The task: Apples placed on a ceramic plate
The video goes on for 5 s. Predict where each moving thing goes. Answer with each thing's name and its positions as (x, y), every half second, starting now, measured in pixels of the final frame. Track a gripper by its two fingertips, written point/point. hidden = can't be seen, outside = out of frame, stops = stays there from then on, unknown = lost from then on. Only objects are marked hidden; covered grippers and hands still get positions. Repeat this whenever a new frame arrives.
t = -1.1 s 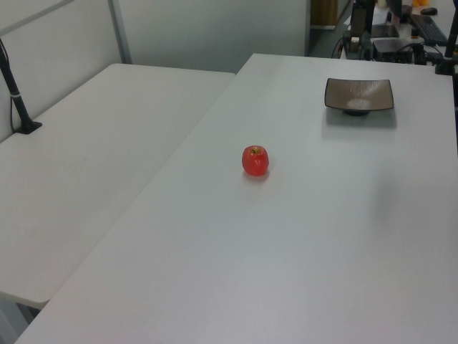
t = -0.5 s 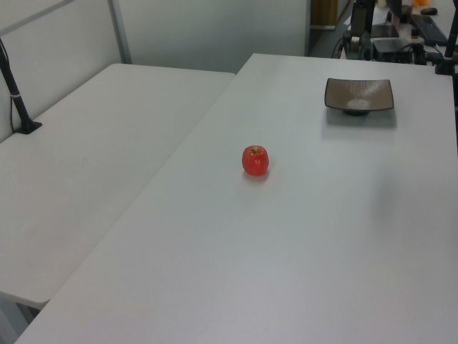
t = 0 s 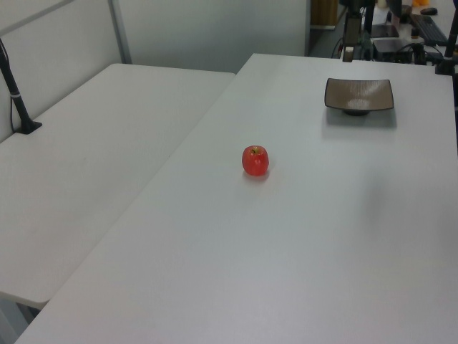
red apple: (255, 161) (255, 161) (255, 161) (255, 161) (255, 161) (255, 161) (254, 158) (251, 150) (262, 97) (302, 50) (332, 40)
robot gripper: (347, 60)/(348, 44) (310, 79)/(314, 61) (273, 103)/(279, 84) (258, 134)/(265, 112) (253, 158)/(260, 135) (250, 169)/(257, 149) (249, 171)/(256, 153) (246, 163)/(253, 146) (254, 108)/(262, 93) (295, 60)/(301, 47) (328, 50)/(333, 37)

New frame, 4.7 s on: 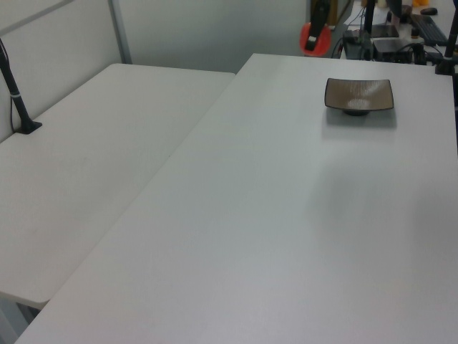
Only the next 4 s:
red apple: (316, 39) (341, 41) (361, 51) (359, 77) (358, 94) stops
robot gripper: (309, 49)/(315, 37) (338, 50)/(342, 37) (360, 60)/(363, 48) (357, 83)/(361, 71) (353, 90)/(358, 78) (344, 59)/(354, 48) (343, 29)/(352, 20) (341, 29)/(348, 17) (346, 32)/(352, 18)

